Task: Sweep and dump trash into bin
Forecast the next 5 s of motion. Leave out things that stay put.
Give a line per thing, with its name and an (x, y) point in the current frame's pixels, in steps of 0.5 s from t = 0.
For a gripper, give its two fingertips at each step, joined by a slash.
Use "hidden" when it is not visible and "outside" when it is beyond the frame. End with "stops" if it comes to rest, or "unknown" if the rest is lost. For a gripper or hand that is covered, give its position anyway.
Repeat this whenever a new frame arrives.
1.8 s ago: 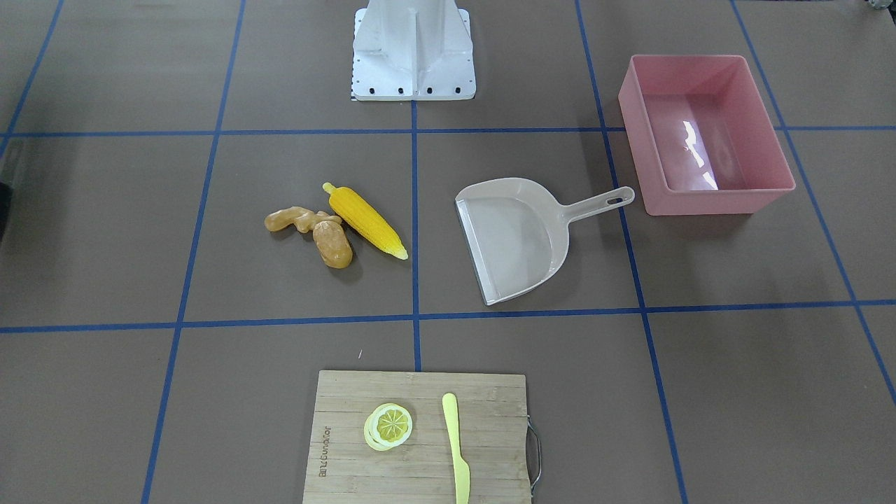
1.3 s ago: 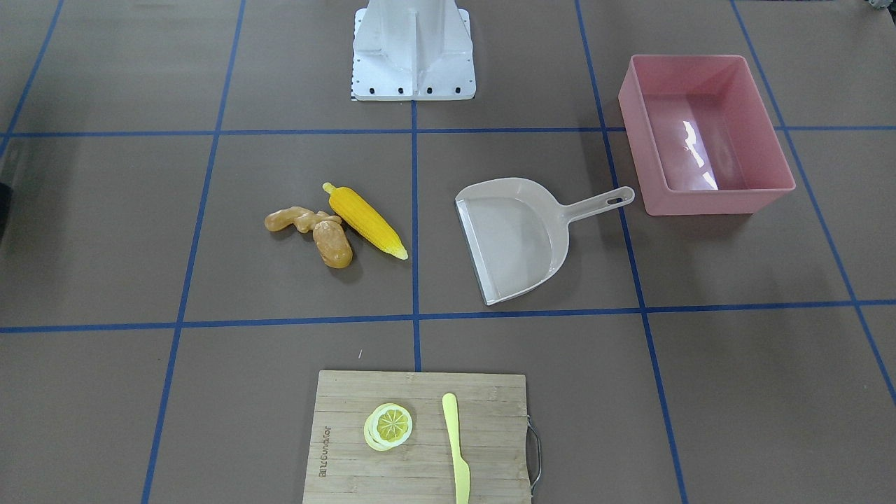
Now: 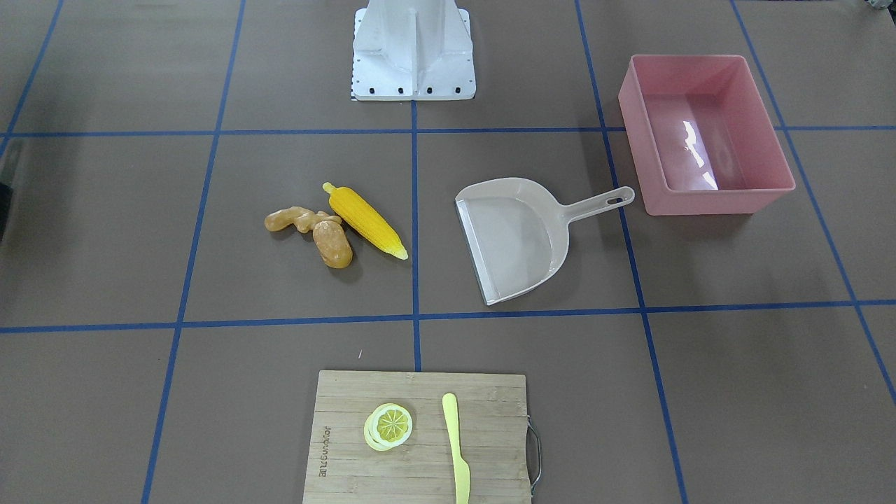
robot's left gripper: outside outside outside outside outside outside outside outside outside outside/(889, 148) outside/(838, 143)
robot's right gripper: outside outside (5, 128)/outside (14, 114)/outside (23, 112)/outside (33, 131)/outside (28, 138)/(12, 138) (33, 142)/(20, 142) (28, 147)/(14, 148) (5, 149)/outside (12, 143)/outside

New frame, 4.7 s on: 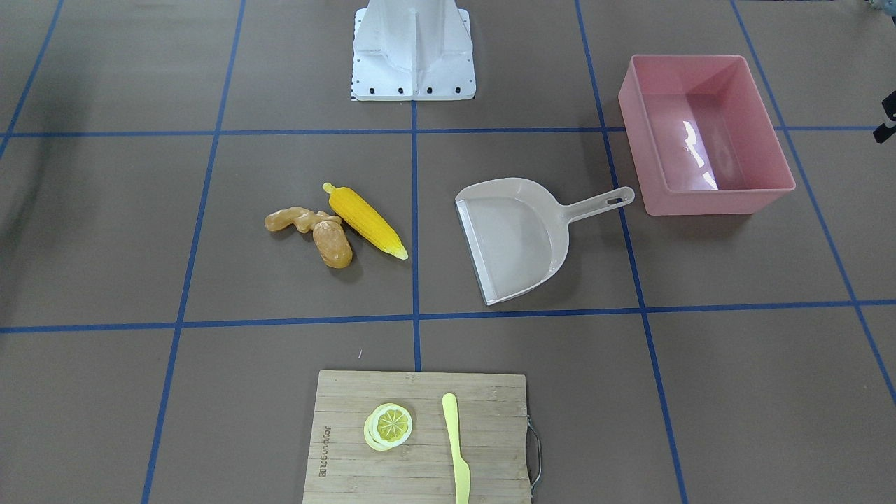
yellow corn cob: (365, 221) (365, 221) (365, 221) (365, 221) (365, 221) (365, 221) (365, 221) (365, 221) (383, 207) (404, 190) (407, 188)
ginger root: (300, 218) (300, 218) (300, 218) (300, 218) (300, 218) (300, 219) (301, 219) (302, 220) (328, 219) (358, 218) (359, 218)
brown potato: (332, 244) (332, 244) (332, 244) (332, 244) (332, 244) (332, 244) (332, 244) (332, 244) (341, 245) (352, 246) (353, 246)
white hand brush with black bristles: hidden hidden hidden hidden hidden (189, 189) (218, 193) (248, 196) (278, 201) (305, 204) (307, 203)
robot's left gripper: outside/(869, 139) (877, 170)/(813, 148) (780, 183)/(723, 155) (711, 196)/(660, 162) (648, 197)/(617, 155) (636, 204)/(614, 162) (615, 219)/(599, 176) (597, 225)/(584, 183) (603, 225)/(589, 183) (608, 219)/(597, 186) (595, 219)/(590, 203)
robot's right gripper: (8, 147)/outside (9, 140)/outside outside (52, 127)/(43, 131) (155, 124)/(144, 128) (237, 112)/(226, 115) (247, 122)/(236, 126) (266, 130)/(254, 133) (291, 134)/(280, 137) (321, 138)/(310, 142) (323, 137)/(312, 141)

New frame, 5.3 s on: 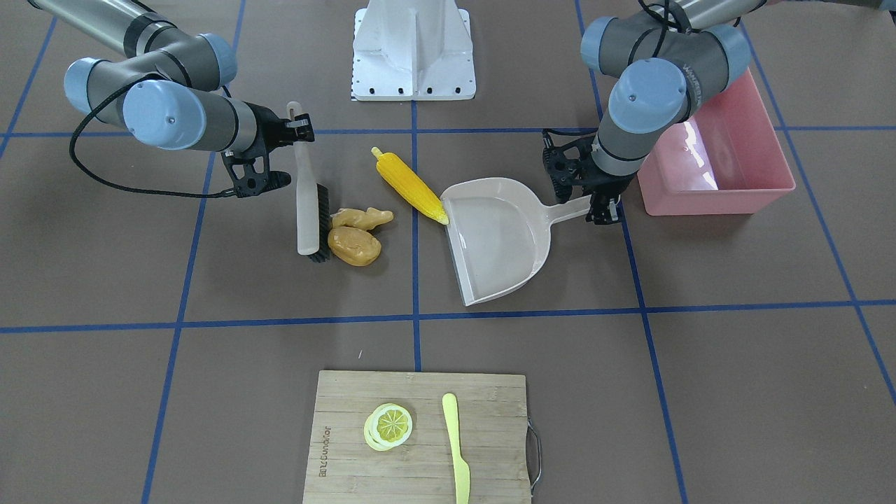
yellow corn cob: (409, 186) (403, 189) (398, 192) (392, 194) (392, 195) (394, 194) (395, 192) (400, 191) (409, 189) (424, 186) (410, 200)
ginger root: (360, 218) (357, 218) (353, 218) (350, 218) (350, 218) (360, 220) (372, 222) (397, 229) (426, 238) (441, 240) (438, 246)
brown potato: (354, 246) (354, 246) (353, 246) (353, 246) (353, 246) (358, 247) (365, 248) (381, 254) (399, 263) (400, 265) (396, 274)
beige dustpan: (503, 235) (489, 228) (476, 221) (463, 215) (464, 212) (466, 211) (467, 211) (469, 211) stops
white hand brush with black bristles: (308, 203) (301, 203) (294, 204) (287, 204) (276, 202) (291, 202) (311, 202) (343, 198) (380, 193) (397, 194) (376, 200)
robot's left gripper: (584, 222)/(579, 206) (573, 222)/(569, 206) (556, 213)/(553, 197) (545, 207)/(543, 191) (547, 205)/(545, 190) (551, 203)/(548, 188) (552, 203)/(549, 188) (553, 203)/(550, 188) stops
robot's right gripper: (323, 137)/(312, 140) (323, 136)/(312, 140) (323, 133)/(311, 136) (309, 136)/(297, 140) (289, 136)/(279, 140) (294, 135)/(284, 140) (319, 141)/(308, 146) (350, 134)/(339, 140) (384, 135)/(373, 141) (400, 132)/(389, 137) (361, 141)/(349, 146)

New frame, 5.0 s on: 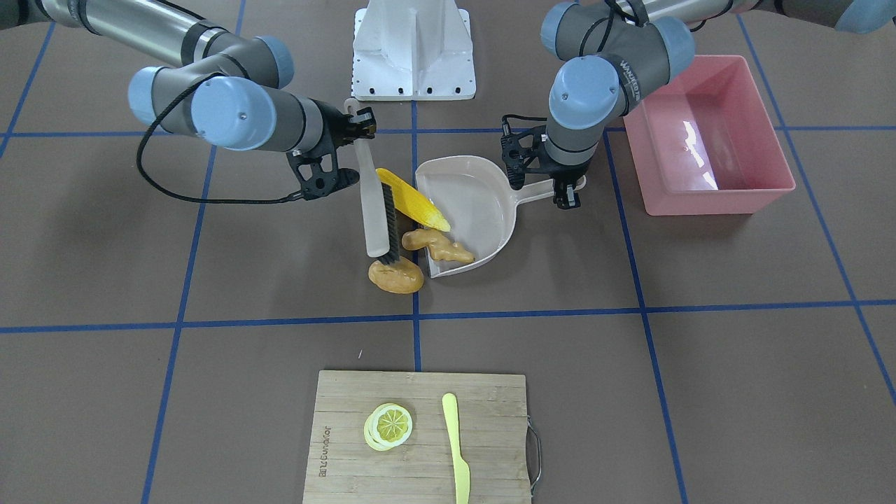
yellow corn cob: (410, 200) (400, 204) (399, 204) (399, 204) (406, 202) (416, 197) (425, 194) (435, 191) (445, 189) (438, 185) (424, 188)
ginger root: (438, 246) (438, 248) (442, 251) (447, 254) (451, 251) (456, 244) (461, 237) (466, 229) (470, 221) (465, 218) (453, 221)
brown potato: (396, 274) (391, 287) (392, 288) (393, 287) (406, 279) (424, 267) (440, 259) (453, 254) (467, 248) (464, 246) (450, 250)
beige dustpan: (475, 210) (476, 210) (479, 213) (482, 216) (481, 217) (478, 218) (476, 218) (475, 218) (474, 218) (467, 218) (456, 221)
white hand brush with black bristles: (375, 200) (314, 239) (324, 257) (343, 272) (365, 261) (388, 235) (403, 223) (414, 216) (425, 208) (371, 221) (263, 247)
robot's left gripper: (560, 201)/(557, 186) (561, 201)/(558, 186) (566, 204)/(563, 188) (570, 206)/(566, 190) (567, 205)/(563, 189) (562, 206)/(558, 190) (562, 206)/(558, 190) (561, 206)/(557, 190) (560, 206)/(556, 190) (554, 205)/(550, 189) (540, 214)/(538, 198)
robot's right gripper: (360, 142)/(348, 147) (325, 168)/(313, 172) (317, 208)/(306, 214) (340, 214)/(329, 221) (356, 201)/(346, 207) (386, 178)/(375, 184) (423, 157)/(412, 162) (443, 144)/(431, 149) (439, 143)/(427, 148) (402, 143)/(389, 147) (305, 177)/(291, 178)

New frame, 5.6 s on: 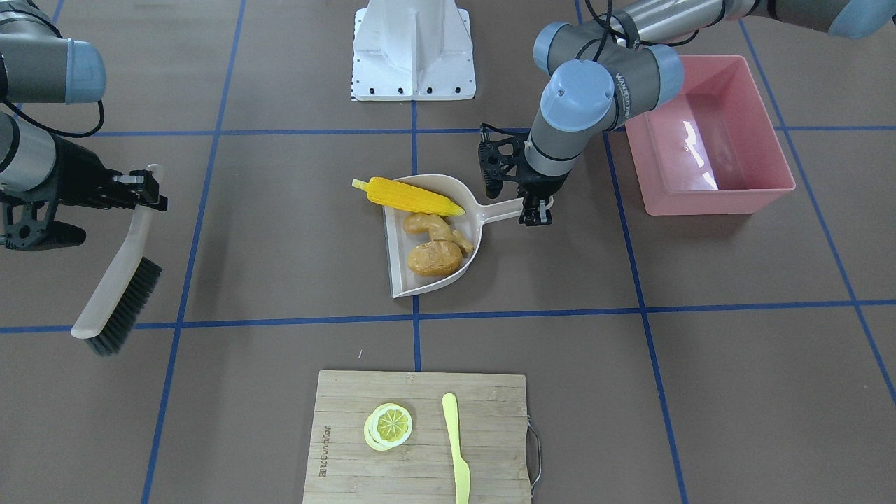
yellow corn cob: (409, 197) (408, 187) (408, 177) (417, 164) (463, 139) (508, 115) (555, 100) (603, 104) (655, 105) (702, 106) (710, 101)
ginger root: (437, 228) (441, 220) (446, 212) (460, 200) (506, 173) (552, 146) (599, 127) (652, 127) (707, 122) (758, 117) (762, 107)
brown potato: (434, 258) (442, 251) (450, 243) (468, 232) (521, 202) (573, 173) (628, 154) (685, 151) (743, 144) (796, 138) (803, 127)
beige dustpan: (440, 230) (444, 222) (449, 213) (463, 201) (512, 174) (561, 146) (613, 126) (665, 126) (719, 122) (768, 117) (774, 108)
white hand brush with black bristles: (122, 280) (89, 280) (56, 280) (30, 279) (28, 276) stops
robot's left gripper: (524, 222)/(520, 206) (509, 221)/(506, 205) (510, 207)/(505, 191) (555, 182)/(548, 165) (610, 148)/(601, 131) (655, 107)/(643, 91) (700, 88)/(687, 73) (748, 82)/(732, 68) (800, 65)/(783, 52) (814, 49)/(796, 38) (813, 37)/(795, 27)
robot's right gripper: (182, 205)/(169, 207) (111, 203)/(97, 206) (80, 205)/(65, 207) (78, 207)/(63, 208) (72, 200)/(58, 201) (71, 199)/(57, 200) (71, 200)/(57, 201) (72, 202)/(58, 203) (77, 202)/(51, 204) (64, 214)/(13, 218) outside

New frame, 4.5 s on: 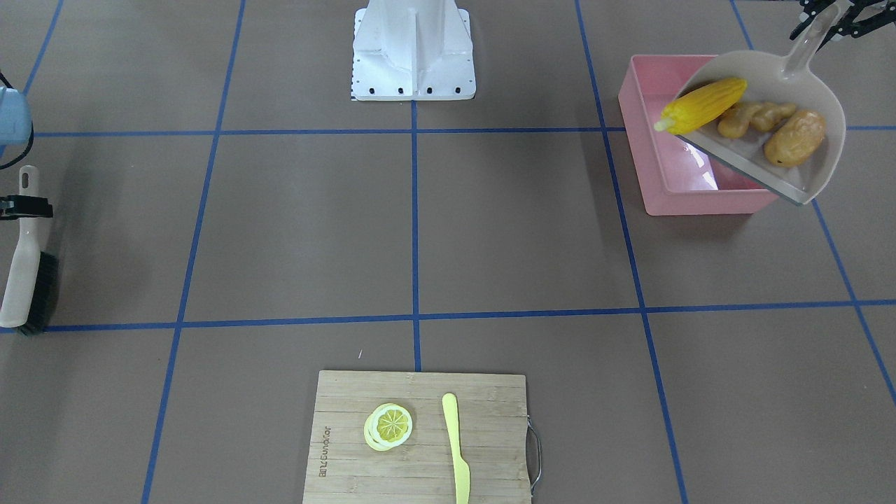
yellow corn cob: (701, 106) (709, 101) (717, 101) (725, 109) (733, 117) (737, 119) (738, 115) (737, 100) (737, 84) (730, 73) (721, 64)
ginger root: (757, 118) (762, 108) (766, 104) (772, 110) (777, 116) (780, 117) (780, 111) (779, 99) (777, 87) (770, 77) (758, 68)
brown potato: (795, 139) (802, 128) (808, 122) (814, 126) (819, 131) (821, 131) (820, 125) (818, 112) (817, 98) (806, 90) (791, 83)
beige dustpan: (767, 118) (773, 109) (777, 104) (778, 105) (778, 106) (778, 104) (778, 99) (778, 86) (777, 73) (769, 63) (756, 55)
robot's left gripper: (813, 50)/(795, 39) (813, 39)/(795, 29) (811, 27)/(793, 17) (803, 28)/(785, 18) (809, 22)/(790, 14) (811, 17)/(793, 10) (815, 13)/(796, 5) (818, 3)/outside outside outside outside
robot's right gripper: (70, 211)/(19, 216) outside outside outside outside outside outside stops

